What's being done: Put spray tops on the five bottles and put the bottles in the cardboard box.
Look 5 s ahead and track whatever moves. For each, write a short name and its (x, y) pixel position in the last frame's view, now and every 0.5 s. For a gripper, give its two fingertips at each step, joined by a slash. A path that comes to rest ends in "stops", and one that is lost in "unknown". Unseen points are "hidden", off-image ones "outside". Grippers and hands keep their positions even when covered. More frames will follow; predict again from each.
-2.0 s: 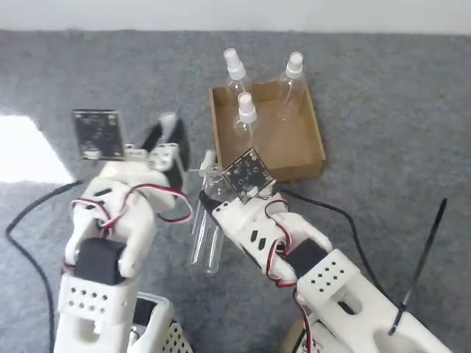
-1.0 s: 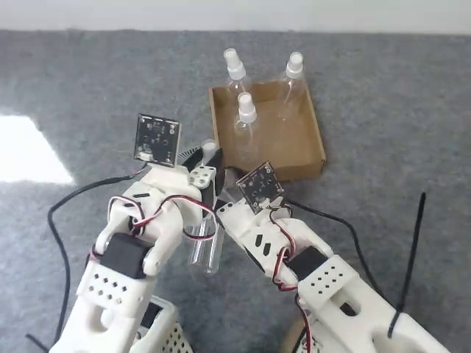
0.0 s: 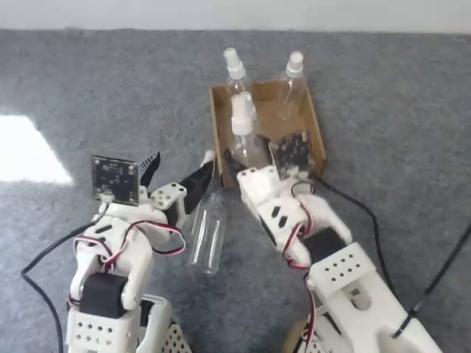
clear plastic bottle: (252, 163) (230, 141) (223, 159) (229, 165) (251, 154) (276, 140) (301, 126) (297, 130) (297, 130) hidden hidden
white spray top with tube: (244, 126) (221, 104) (216, 126) (232, 146) hidden hidden hidden hidden hidden hidden hidden
left gripper: (159, 152)/(213, 160) (179, 167)/(229, 185) (183, 169)/(230, 193) (180, 168)/(227, 190) (178, 168)/(226, 187) (177, 167)/(225, 184) stops
right gripper: (226, 151)/(261, 136) (207, 133)/(241, 121) (200, 152)/(232, 136) (203, 156)/(238, 140) (227, 142)/(261, 130) (255, 125)/(288, 119) (284, 109)/(315, 107) (281, 112)/(313, 110) (281, 113)/(313, 112) (281, 113)/(315, 111) (280, 113)/(317, 110)

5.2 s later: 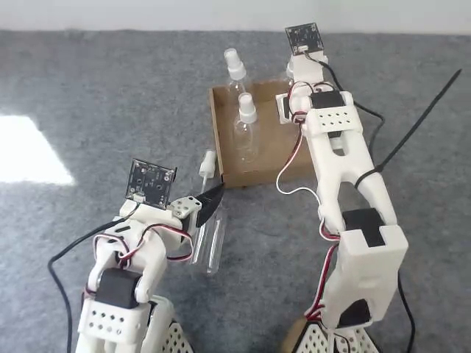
clear plastic bottle: (209, 235) (209, 235) (209, 235) (209, 235) (209, 235) (209, 235) (209, 235) (214, 235) (241, 223) (285, 212) (353, 198)
left gripper: (177, 168)/(224, 183) (157, 166)/(207, 176) (137, 164)/(190, 169) (118, 162)/(173, 163) (35, 138)/(93, 136) (26, 140)/(84, 136) (24, 140)/(82, 135) (24, 140)/(82, 135) (27, 139)/(84, 135) (57, 138)/(112, 137) (144, 153)/(191, 161)
right gripper: (280, 113)/(318, 110) (270, 108)/(308, 103) (259, 104)/(298, 96) (249, 99)/(288, 88) (213, 147)/(247, 126) (194, 246)/(227, 224) (188, 243)/(228, 232) (197, 238)/(229, 232) (226, 229)/(256, 222) (273, 229)/(300, 214) (348, 220)/(372, 199)

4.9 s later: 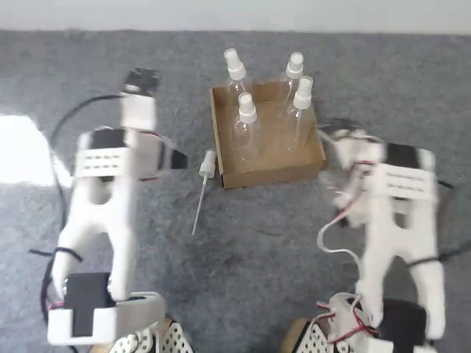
clear plastic bottle: (343, 197) (391, 202) (412, 204) (413, 204) (412, 206) (412, 206) (413, 207) hidden hidden hidden hidden
white spray top with tube: (205, 179) (205, 179) (194, 180) (179, 190) (174, 205) (172, 211) (171, 214) (164, 210) (158, 215) (152, 211) (125, 191)
left gripper: (138, 153)/(187, 160) (165, 153)/(210, 162) (184, 155)/(213, 160) (179, 169)/(197, 175) (173, 185)/(188, 190) (171, 190)/(186, 195) (169, 193)/(186, 199) (162, 187)/(180, 191) (156, 189)/(174, 192) (149, 183)/(168, 186) (117, 158)/(137, 158)
right gripper: (340, 219)/(364, 199) (379, 222)/(405, 200) (396, 225)/(423, 201) (396, 225)/(424, 201) (395, 227)/(423, 203) (395, 229)/(422, 205) (396, 231)/(422, 208) (404, 208)/(431, 187) (390, 206)/(416, 185) (380, 207)/(406, 187) (345, 182)/(373, 165)

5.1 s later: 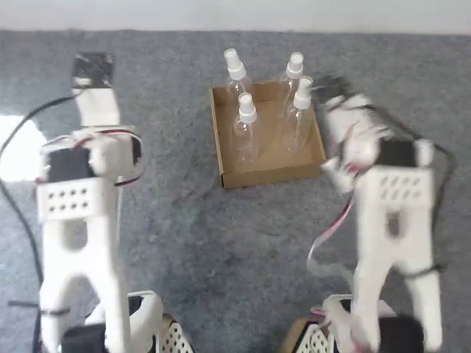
clear plastic bottle: hidden hidden hidden hidden (215, 225) (215, 226) (212, 218) (217, 211) (225, 201) (236, 188) (247, 175)
white spray top with tube: (120, 188) (125, 165) (129, 143) (143, 135) (159, 136) (174, 153) (182, 162) (195, 171) (209, 171) (222, 157) (236, 142)
left gripper: (110, 153)/(131, 152) (108, 129)/(129, 126) (106, 104)/(127, 100) (118, 97)/(139, 93) (136, 98)/(157, 95) (156, 118)/(175, 115) (166, 130)/(184, 129) (182, 142)/(201, 144) (185, 150)/(206, 154) (166, 152)/(195, 155) (148, 153)/(183, 156)
right gripper: (339, 176)/(366, 160) (273, 203)/(298, 182) (207, 229)/(229, 203) (190, 227)/(210, 200) (186, 221)/(205, 193) (187, 224)/(207, 197) (182, 217)/(203, 190) (193, 215)/(212, 185) (203, 205)/(223, 177) (213, 186)/(237, 162) (222, 166)/(251, 148)

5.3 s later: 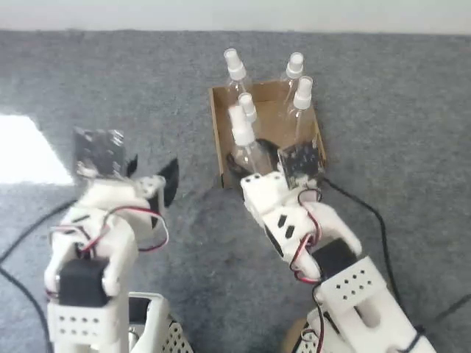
clear plastic bottle: (254, 168) (229, 167) (218, 163) (268, 147) (283, 147) (281, 150) (281, 154) (286, 153) (290, 152) hidden hidden
white spray top with tube: (244, 134) (219, 133) (209, 130) (262, 117) (280, 118) (277, 122) (276, 129) (282, 129) (290, 130) stops
left gripper: (137, 154)/(177, 157) (157, 166)/(202, 182) (167, 174)/(212, 197) (131, 171)/(159, 173) (116, 168)/(122, 167) stops
right gripper: (228, 154)/(260, 140) (202, 152)/(236, 137) (191, 145)/(226, 132) (241, 121)/(277, 114) (260, 118)/(295, 113) (258, 123)/(293, 117) (259, 132)/(292, 124) (263, 132)/(297, 125) (270, 131)/(309, 126) (271, 130)/(314, 125) (271, 127)/(314, 121)

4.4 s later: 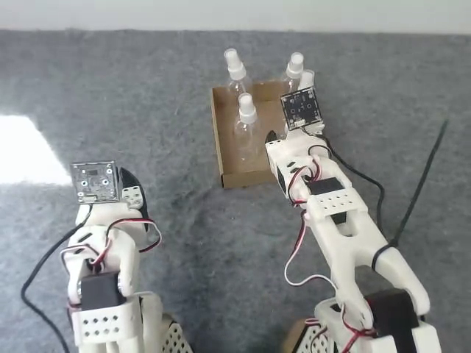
left gripper: (116, 168)/(122, 167) (116, 168)/(122, 167) (116, 168)/(122, 167) (115, 173)/(120, 171) (113, 177)/(118, 176) (116, 189)/(121, 188) (129, 219)/(135, 218) (132, 226)/(138, 225) stops
right gripper: (272, 130)/(314, 125) (270, 131)/(313, 125) (274, 110)/(321, 107) (292, 146)/(330, 142) (310, 182)/(339, 177) (326, 210)/(344, 205) (330, 220)/(337, 219) (327, 241)/(335, 240) stops

